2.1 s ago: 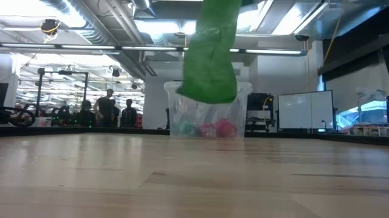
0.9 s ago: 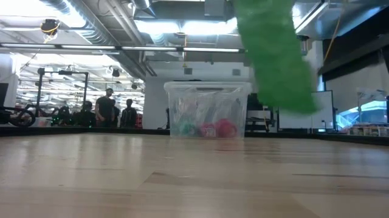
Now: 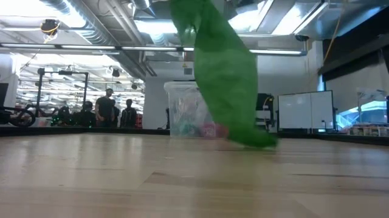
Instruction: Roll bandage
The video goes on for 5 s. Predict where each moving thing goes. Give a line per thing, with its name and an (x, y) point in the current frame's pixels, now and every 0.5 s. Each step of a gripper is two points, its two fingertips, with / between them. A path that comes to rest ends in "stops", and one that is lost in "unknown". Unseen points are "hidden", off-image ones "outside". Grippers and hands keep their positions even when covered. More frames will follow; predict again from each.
green bandage: (224, 68) hidden (216, 25) (213, 30) (232, 57) (253, 84) (243, 90) (224, 91) (220, 98) (218, 99) (252, 102)
robot's right gripper: outside outside outside outside outside (256, 65)/(256, 66) (255, 23)/(255, 32) outside outside outside outside

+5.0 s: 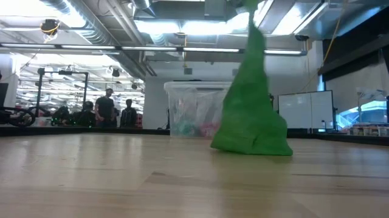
green bandage: (252, 102) (236, 80) (221, 58) (215, 60) (216, 70) (213, 70) (212, 70) (213, 71) (286, 65) (320, 35) (276, 14)
robot's right gripper: outside outside outside outside (245, 6)/(251, 17) outside/(226, 15) outside/(206, 5) outside outside outside outside

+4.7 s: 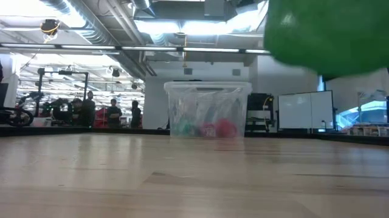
green bandage: (331, 24) (248, 9) (207, 2) hidden (331, 78) (351, 63) (350, 62) (333, 70) (238, 96) (222, 110) (217, 109)
robot's right gripper: outside outside outside outside outside (315, 4)/(315, 4) outside (275, 0)/(275, 1) outside outside outside

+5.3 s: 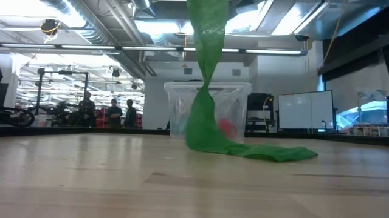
green bandage: (218, 108) (216, 109) (214, 111) (236, 103) (226, 107) (219, 110) (226, 108) (234, 98) (212, 80) (197, 73) (201, 73)

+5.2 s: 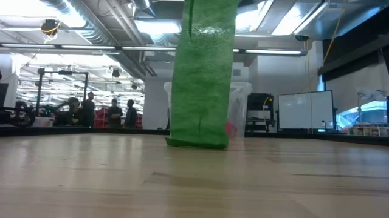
green bandage: (203, 73) (206, 73) (254, 69) (309, 54) (344, 36) (307, 21) (270, 5) (284, 7) (284, 16) (288, 19) (292, 23)
robot's right gripper: outside outside outside outside outside outside outside outside outside (205, 6)/(206, 7) (196, 46)/(198, 48)

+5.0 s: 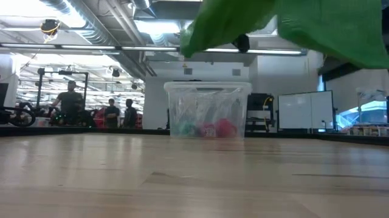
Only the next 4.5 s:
green bandage: (292, 23) (288, 47) (287, 63) (294, 42) (302, 35) (290, 55) (267, 73) (267, 68) (269, 68) (274, 61)
robot's left gripper: outside outside (222, 20)/(222, 20) (224, 17)/(224, 17) (230, 2)/(230, 2) (226, 11)/(227, 11) (226, 12)/(226, 12) (229, 6)/(229, 6) (231, 6)/(231, 5) (233, 0)/(233, 0)
robot's right gripper: (196, 46)/(198, 48) (200, 34)/(205, 56) (199, 39)/(204, 61) outside outside outside/(250, 17) outside outside outside/(360, 45) (375, 14)/(365, 24)

